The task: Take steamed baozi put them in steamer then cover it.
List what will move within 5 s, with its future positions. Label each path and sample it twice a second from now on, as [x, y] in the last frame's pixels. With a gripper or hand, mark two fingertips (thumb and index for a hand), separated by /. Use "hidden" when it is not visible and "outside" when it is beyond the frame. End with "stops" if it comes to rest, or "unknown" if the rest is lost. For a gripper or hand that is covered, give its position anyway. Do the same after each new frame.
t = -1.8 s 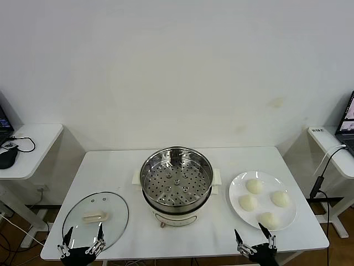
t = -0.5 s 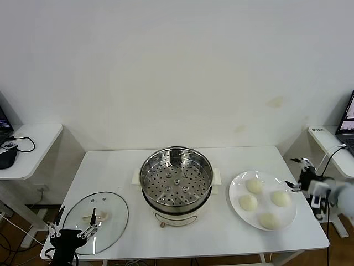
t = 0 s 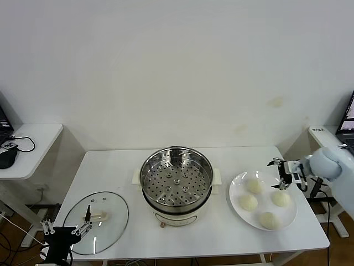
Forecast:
white baozi: [254, 186] [254, 186] [254, 185] [253, 184] [253, 171] [242, 154] [215, 157] [188, 159] [172, 161] stops
robot's left gripper: [60, 204]/[90, 206] [55, 203]/[85, 205] [52, 203]/[83, 205] [51, 203]/[82, 205] [54, 202]/[85, 204] [56, 200]/[86, 202] [55, 200]/[85, 202] [54, 201]/[84, 203] [53, 200]/[84, 202] [53, 198]/[84, 200] [57, 192]/[87, 195]
robot's right gripper: [267, 168]/[271, 188] [259, 175]/[264, 193] [253, 176]/[258, 193] [252, 178]/[256, 192] [255, 166]/[259, 180] [234, 128]/[238, 142] [184, 129]/[192, 143] [167, 152]/[179, 162] [167, 158]/[181, 165] [168, 144]/[185, 157] [209, 140]/[220, 160]

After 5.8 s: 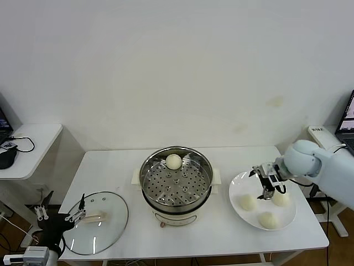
white baozi: [248, 202] [248, 202] [248, 202] [248, 198] [244, 186] [210, 177] [176, 168] [158, 171] [154, 178] stops
robot's left gripper: [55, 192]/[85, 195] [54, 193]/[84, 196] [52, 194]/[82, 197] [53, 194]/[83, 196] [54, 191]/[84, 194] [55, 189]/[85, 192] [51, 186]/[81, 189] [50, 186]/[81, 189] [51, 186]/[82, 189] [53, 185]/[84, 188] [59, 187]/[89, 190]
robot's right gripper: [252, 179]/[258, 199] [255, 188]/[260, 208] [247, 192]/[251, 211] [248, 194]/[252, 208] [251, 172]/[254, 187] [219, 141]/[221, 157] [172, 151]/[174, 167] [157, 167]/[157, 182] [157, 168]/[157, 187] [180, 148]/[183, 169] [234, 159]/[242, 181]

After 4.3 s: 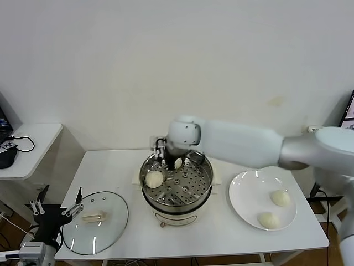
white baozi: [269, 221] [269, 221] [269, 221] [269, 221] [269, 221] [269, 219] [268, 210] [259, 186] [225, 158] [186, 170] [170, 192]
robot's left gripper: [51, 185]/[82, 188] [57, 185]/[87, 189] [61, 189]/[91, 192] [59, 191]/[88, 194] [57, 192]/[86, 195] [57, 193]/[86, 196] [57, 192]/[87, 195] [58, 190]/[88, 193] [57, 190]/[87, 193] [53, 189]/[83, 192] [49, 190]/[80, 193]
robot's right gripper: [166, 158]/[168, 178] [213, 151]/[220, 172] [256, 179]/[265, 201] [274, 204]/[283, 226] [270, 208]/[278, 229] [267, 210]/[273, 227] [268, 210]/[272, 224] [262, 179]/[265, 192] [222, 142]/[226, 157] [181, 164]/[189, 178] [165, 188]/[177, 198]

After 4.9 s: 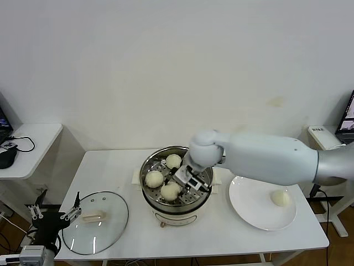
white baozi: [281, 198] [281, 198] [281, 198] [281, 198] [281, 198] [281, 198] [280, 198] [282, 196] [277, 177] [240, 147] [197, 156]
hand on the left: outside outside outside [0, 155]/[4, 155] [1, 151]/[11, 151] [1, 151]/[13, 151] [1, 151]/[12, 150] [1, 151]/[13, 151] [1, 151]/[13, 151] [2, 150]/[14, 150] [3, 148]/[15, 148]
robot's left gripper: [49, 190]/[80, 192] [49, 189]/[80, 191] [50, 188]/[80, 190] [58, 184]/[88, 188] [60, 187]/[90, 191] [60, 188]/[89, 192] [59, 189]/[89, 192] [59, 188]/[89, 192] [60, 186]/[89, 190] stops
robot's right gripper: [166, 185]/[178, 196] [163, 187]/[180, 198] [183, 151]/[198, 169] [247, 149]/[253, 170] [282, 173]/[287, 194] [285, 185]/[289, 205] [278, 188]/[280, 207] [280, 191]/[282, 203] [278, 174]/[280, 187] [237, 140]/[238, 155] [197, 150]/[198, 164]

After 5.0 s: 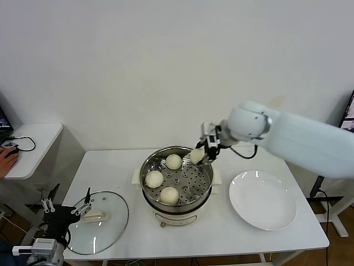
white baozi: [197, 156] [190, 173] [191, 176] stops
robot's left gripper: [61, 185]/[91, 189] [60, 185]/[89, 189] [60, 185]/[90, 189] [61, 185]/[90, 188] [64, 184]/[93, 187] [71, 185]/[99, 189] [64, 189]/[85, 201] [81, 215]/[88, 230] [94, 213]/[97, 227] [95, 206]/[97, 221] [91, 201]/[94, 215]
robot's right gripper: [197, 150]/[198, 164] [190, 167]/[190, 180] [191, 170]/[191, 184] [190, 160]/[190, 181] [199, 135]/[191, 157] [235, 114]/[213, 128] [322, 149]/[293, 149] [344, 173]/[314, 169] [348, 184]/[318, 179] [350, 189]/[318, 184] [348, 190]/[317, 185]

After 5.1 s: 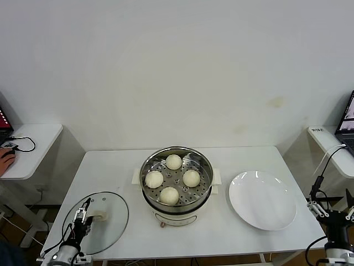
glass lid with cream handle: [96, 223] [96, 223] [92, 221] [86, 213] [72, 187] [104, 174] [133, 167] [153, 168] [165, 171] [176, 174] [176, 176]
robot's left gripper: [91, 199]/[94, 214] [90, 195]/[94, 208] [92, 200]/[93, 204] [86, 193]/[86, 194] [70, 165]/[71, 166] [99, 149]/[100, 151] [131, 144]/[132, 145] [155, 147]/[156, 149] [171, 149]/[171, 151] [177, 152]/[177, 154] [177, 153]/[177, 156]
robot's right gripper: [347, 189]/[316, 185] [342, 190]/[311, 186] [340, 190]/[309, 185] [336, 188]/[306, 184] [331, 188]/[301, 186] [321, 189]/[291, 187] [306, 189]/[277, 188] [295, 188]/[267, 189] [291, 189]/[263, 190] stops

